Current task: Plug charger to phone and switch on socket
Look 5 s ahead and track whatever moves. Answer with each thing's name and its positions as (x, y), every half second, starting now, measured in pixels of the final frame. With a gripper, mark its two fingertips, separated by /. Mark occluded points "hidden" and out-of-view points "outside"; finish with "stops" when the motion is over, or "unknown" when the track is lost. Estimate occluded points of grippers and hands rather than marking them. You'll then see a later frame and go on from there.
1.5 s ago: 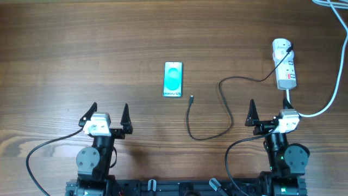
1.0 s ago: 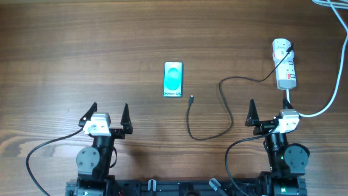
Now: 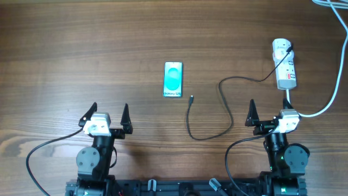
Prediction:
robot's left gripper: (96, 103)/(126, 105) (96, 103)/(126, 105) (96, 103)/(126, 105) (96, 103)/(126, 105) (111, 98)/(139, 108) (129, 64)/(151, 89) (155, 63)/(180, 60) (155, 63)/(183, 60) (158, 75)/(183, 74) (162, 79)/(186, 79) (163, 82)/(184, 83)

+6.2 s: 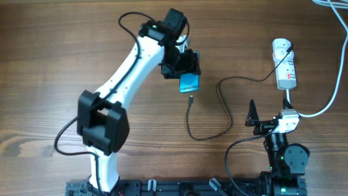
blue-screen Galaxy phone: (189, 72) (181, 60) (173, 47) (166, 37) stops
robot's left gripper: (182, 76)/(199, 73) (179, 58)/(186, 43) (166, 46)/(167, 28) (166, 47)/(167, 26) stops

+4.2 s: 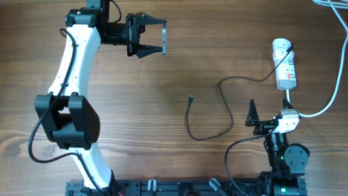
robot's right gripper: (252, 100)/(282, 99) (252, 100)/(282, 99) (252, 100)/(282, 99) (252, 100)/(282, 99) (252, 100)/(282, 99) (252, 100)/(282, 99) (256, 106)/(277, 92) (237, 92)/(257, 78) (199, 95)/(229, 86) (160, 53)/(190, 49) (154, 42)/(177, 39)

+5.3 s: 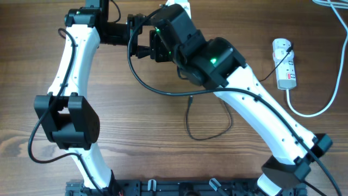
blue-screen Galaxy phone: hidden hidden hidden hidden hidden hidden (159, 35) (163, 32) (144, 47) (126, 60) (123, 62)
robot's left gripper: (163, 47)/(165, 26) (163, 49)/(165, 28) (163, 49)/(166, 28) (163, 54)/(167, 23) (165, 47)/(166, 28) (166, 40)/(166, 35) (163, 35)/(163, 34) (163, 33)/(163, 33) (158, 37)/(158, 37) (119, 58)/(119, 58) (119, 58)/(119, 58)
robot's right gripper: (154, 38)/(177, 36) (156, 39)/(173, 39) (161, 39)/(168, 39) (165, 38)/(165, 38) (173, 38)/(173, 39) (168, 39)/(168, 40) (223, 45)/(254, 63) (208, 86)/(235, 90) (195, 101)/(213, 105) (192, 106)/(205, 109) (184, 102)/(194, 104)

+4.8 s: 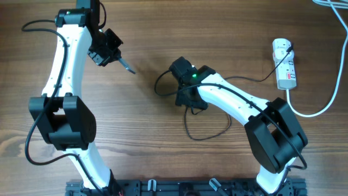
blue-screen Galaxy phone: (123, 62) (123, 62) (123, 62) (123, 62) (123, 62) (128, 56) (153, 33) (170, 34) (174, 36) stops
black charging cable: (225, 102) (225, 102) (225, 102) (225, 102) (225, 102) (224, 102) (222, 100) (220, 93) (219, 91) stops
robot's left gripper: (119, 58)/(119, 58) (119, 58)/(119, 58) (119, 58)/(119, 58) (119, 58)/(119, 58) (119, 58)/(119, 58) (119, 58)/(119, 58) (161, 29)/(161, 29) (174, 32)/(175, 31) (173, 39)/(173, 39) stops
robot's right gripper: (183, 102)/(198, 104) (187, 106)/(192, 107) (188, 105)/(189, 105) (187, 103)/(191, 104) (187, 104)/(191, 105) (188, 104)/(189, 105) (180, 99)/(180, 99) (179, 91)/(179, 91) (173, 82)/(174, 82) stops

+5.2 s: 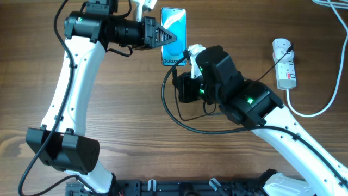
blue-screen Galaxy phone: (174, 36) (174, 36) (173, 36) (173, 36) (172, 35) (167, 47) (176, 62) (182, 72) (180, 77) stops
black charging cable: (219, 90) (219, 90) (219, 89) (219, 89) (219, 89) (216, 93) (218, 97) (220, 100) stops
robot's left gripper: (174, 38)/(174, 38) (174, 38)/(174, 38) (174, 38)/(174, 37) (173, 37)/(174, 37) (173, 37)/(173, 37) (170, 40)/(170, 40) (185, 69)/(185, 69) (184, 77)/(185, 76) (176, 79)/(183, 77) (147, 78)/(170, 72) (125, 41)/(154, 35)
robot's right gripper: (175, 81)/(175, 81) (175, 80)/(175, 80) (174, 79)/(174, 79) (174, 78)/(174, 77) (174, 76)/(174, 76) (173, 73)/(190, 70) (185, 91)/(215, 92) (181, 97)/(210, 99) (180, 99)/(209, 101) (213, 92)/(243, 97) (309, 42)/(334, 62)

